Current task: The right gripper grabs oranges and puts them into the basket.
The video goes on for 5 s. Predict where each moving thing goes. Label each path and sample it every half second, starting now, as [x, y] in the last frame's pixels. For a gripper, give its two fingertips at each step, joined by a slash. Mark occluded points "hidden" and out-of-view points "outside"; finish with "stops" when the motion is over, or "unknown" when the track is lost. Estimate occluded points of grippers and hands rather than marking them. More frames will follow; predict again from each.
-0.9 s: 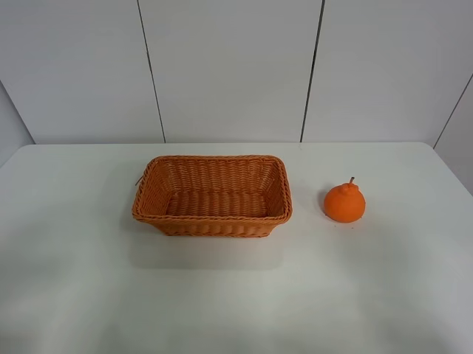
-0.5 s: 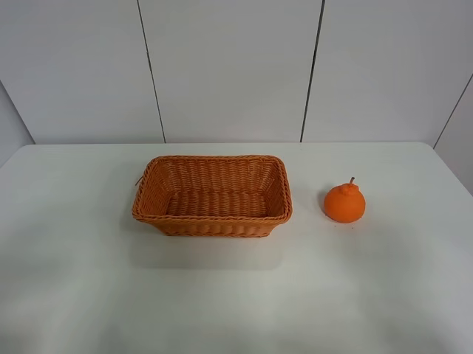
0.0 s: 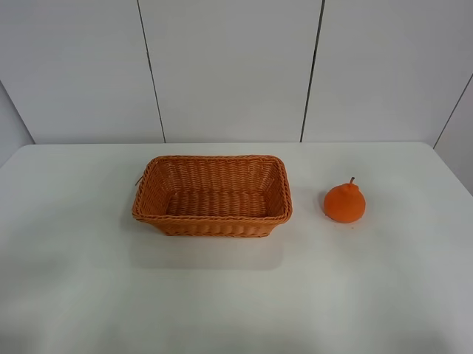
orange with stem: [344, 203] [344, 203] [344, 203] [344, 203] [345, 204] [348, 206] [352, 186] [350, 144] [302, 121] [216, 165] [214, 183]
black robot gripper: outside [391, 175]/[451, 175] [347, 184]/[395, 179] [328, 189]/[371, 183] [325, 202]/[364, 196] [333, 204]/[364, 195] [340, 184]/[367, 173] [339, 142]/[367, 131] [291, 119]/[319, 106] [206, 163]/[231, 151] [195, 183]/[236, 166]

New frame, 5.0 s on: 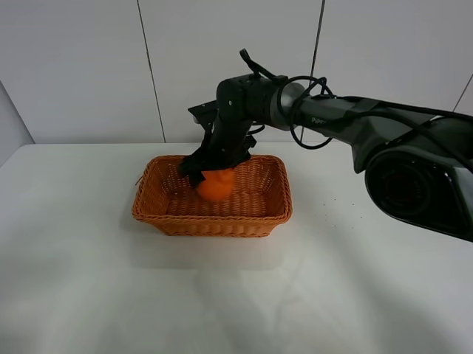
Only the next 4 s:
orange with stem: [215, 182] [202, 194] stops
black robot gripper: [194, 187]/[236, 170] [201, 143]/[244, 124] [267, 126]/[310, 115] [335, 110]/[378, 107] [349, 135]/[397, 132] outside outside outside outside

